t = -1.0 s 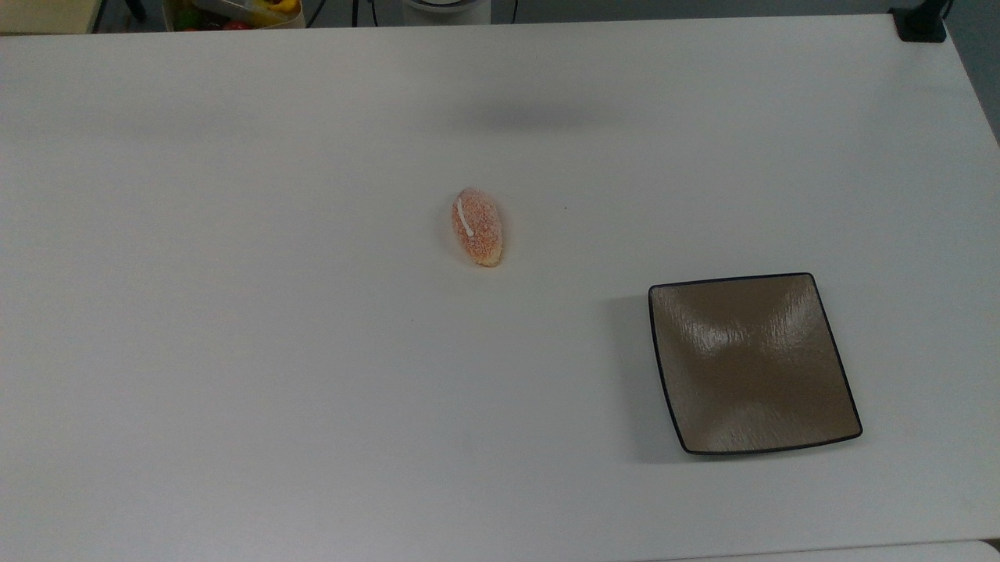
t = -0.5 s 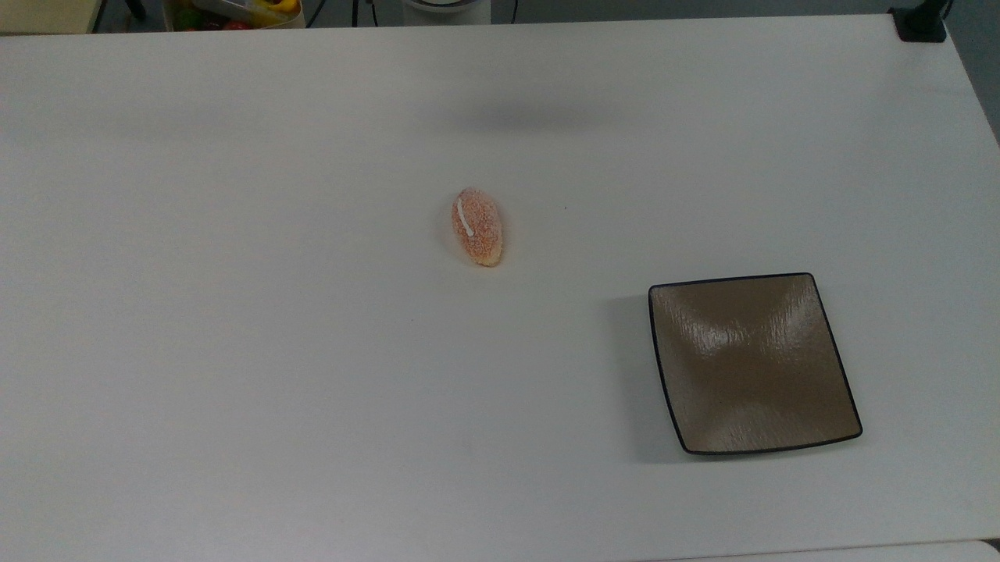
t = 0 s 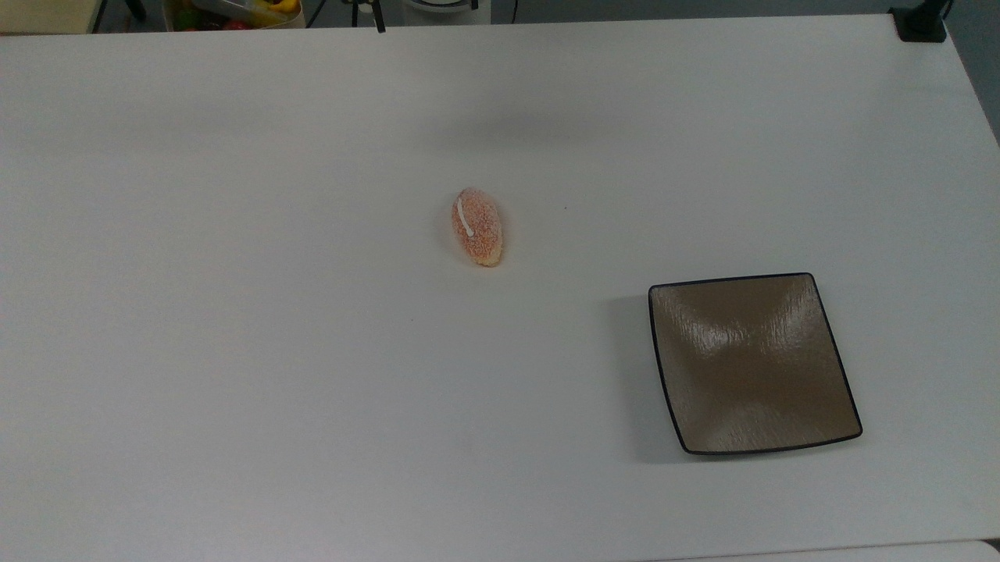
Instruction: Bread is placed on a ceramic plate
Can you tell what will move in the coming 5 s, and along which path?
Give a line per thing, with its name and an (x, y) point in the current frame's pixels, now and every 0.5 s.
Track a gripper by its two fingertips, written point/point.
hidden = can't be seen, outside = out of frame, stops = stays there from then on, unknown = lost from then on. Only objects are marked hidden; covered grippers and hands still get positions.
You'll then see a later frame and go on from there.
oval bread roll: (478, 228) (478, 228) (478, 228) (478, 228) (478, 228) (482, 228) (484, 225) (514, 209) (623, 234) (710, 293) (741, 335)
gripper: (381, 31)/(466, 9) (407, 98)/(485, 75) (436, 170)/(506, 148) (452, 213)/(516, 195) (449, 226)/(509, 208) (462, 225)/(495, 216) (471, 223)/(485, 218) (495, 205)/(509, 202) (603, 237)/(618, 232) (700, 299)/(715, 294) (729, 347)/(747, 342)

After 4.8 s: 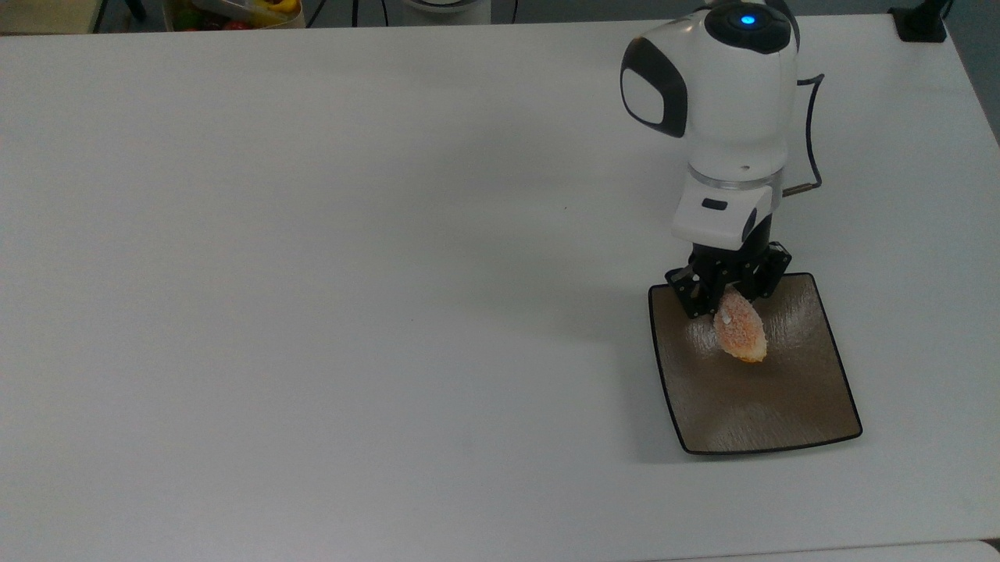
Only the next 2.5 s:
oval bread roll: (739, 323) (742, 348) (733, 362) stops
gripper: (718, 325)/(732, 321) (719, 355)/(749, 346) (697, 355)/(766, 334) (696, 341)/(771, 321) (604, 207)/(693, 199) (474, 24)/(564, 32)

